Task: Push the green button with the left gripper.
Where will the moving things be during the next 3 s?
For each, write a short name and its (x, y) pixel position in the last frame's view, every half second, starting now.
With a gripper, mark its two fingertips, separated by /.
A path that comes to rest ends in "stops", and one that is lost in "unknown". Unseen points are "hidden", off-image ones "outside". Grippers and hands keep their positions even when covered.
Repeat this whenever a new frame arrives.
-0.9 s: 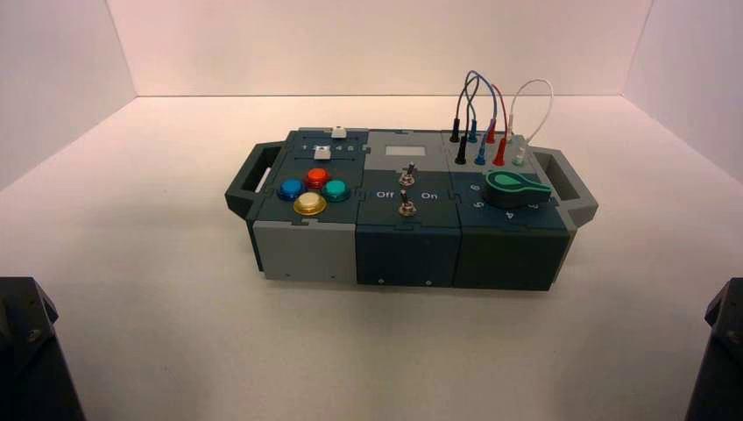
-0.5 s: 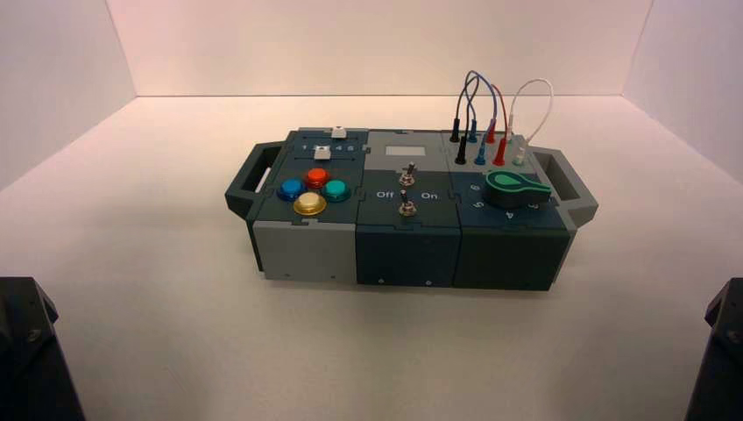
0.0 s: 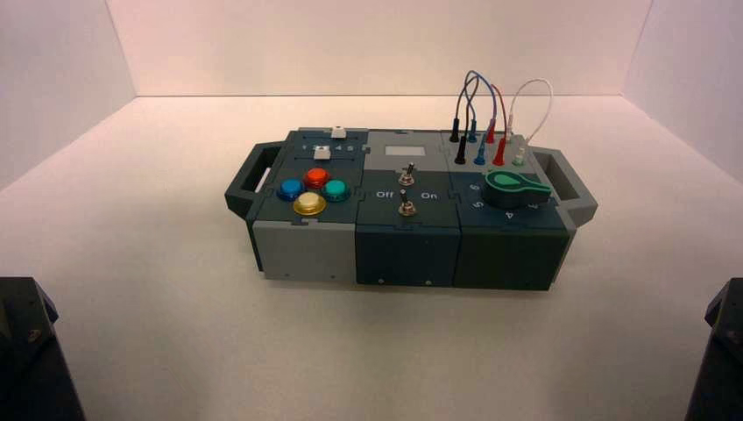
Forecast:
robot's left gripper: outside outside (259, 32)/(259, 32) (323, 100)/(324, 100) (350, 148)/(350, 148) (344, 164)/(344, 164) (339, 175)/(339, 175)
robot's right gripper: outside outside outside outside (550, 10)/(550, 10) stops

